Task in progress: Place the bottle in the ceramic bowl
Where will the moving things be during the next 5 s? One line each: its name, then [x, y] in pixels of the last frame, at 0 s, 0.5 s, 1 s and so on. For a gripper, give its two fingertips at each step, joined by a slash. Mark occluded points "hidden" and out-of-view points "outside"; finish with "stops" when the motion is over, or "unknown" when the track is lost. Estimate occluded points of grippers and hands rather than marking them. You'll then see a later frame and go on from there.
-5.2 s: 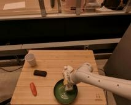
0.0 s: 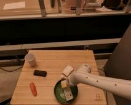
robot's right gripper: [69, 86]/[61, 88] [68, 86]/[63, 88] [67, 86]/[64, 88] [67, 86]/[63, 88] [69, 86]/[62, 88] [68, 86]/[62, 88] [68, 86]/[62, 88] [68, 86]/[62, 89] [68, 86]/[62, 89] [69, 86]/[61, 89] [71, 85]/[59, 90]

